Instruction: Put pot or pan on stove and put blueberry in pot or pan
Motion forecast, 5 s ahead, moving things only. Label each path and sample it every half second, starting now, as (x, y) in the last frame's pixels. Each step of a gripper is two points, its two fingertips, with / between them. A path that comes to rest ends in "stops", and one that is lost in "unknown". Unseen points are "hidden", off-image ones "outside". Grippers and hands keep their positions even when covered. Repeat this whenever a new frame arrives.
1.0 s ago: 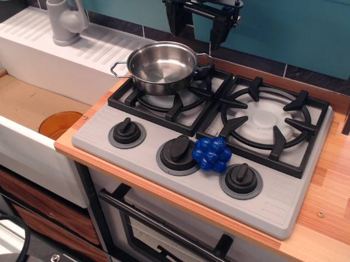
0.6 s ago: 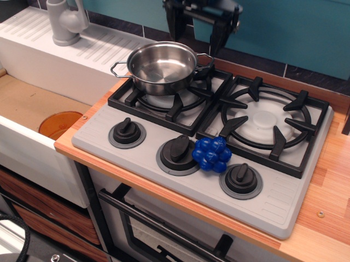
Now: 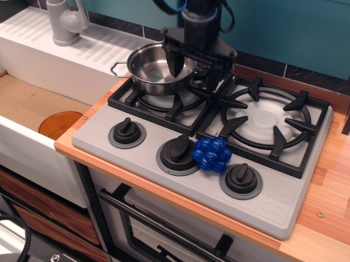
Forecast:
silver pot: (162, 68) (165, 68) (176, 68) (194, 62) (224, 71) (250, 83) (254, 89) (258, 96) (261, 102) stops
black robot gripper: (175, 76)/(211, 91) (185, 86)/(214, 99) (199, 84)/(212, 91) (219, 76)/(227, 80) (252, 86)/(261, 92) (279, 97)/(290, 106) (269, 93)/(292, 105) (260, 88)/(295, 104) (250, 83)/(297, 103) (239, 79)/(285, 97) (233, 79)/(280, 98)

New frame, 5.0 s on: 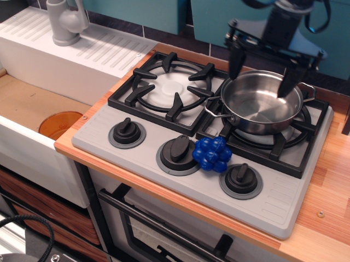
blue toy berry cluster: (212, 154) (212, 154) (212, 154) (212, 154) (212, 154) (216, 152) (220, 150) (239, 116) (261, 90) (265, 97) (270, 104)
black robot gripper: (233, 79)/(280, 98) (222, 97)/(273, 117) (199, 125)/(248, 145) (194, 139)/(241, 158) (192, 146)/(237, 164) (197, 145)/(239, 161) (201, 144)/(241, 159) (217, 109)/(263, 126) (239, 86)/(282, 102) (236, 89)/(281, 105) (234, 92)/(280, 108)

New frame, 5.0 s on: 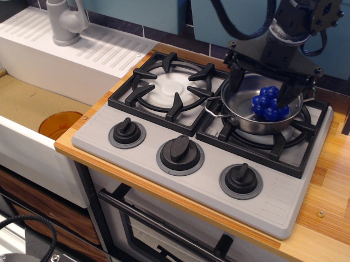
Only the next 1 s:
black robot gripper: (234, 92)/(280, 108) (229, 82)/(277, 99) (206, 71)/(250, 86)

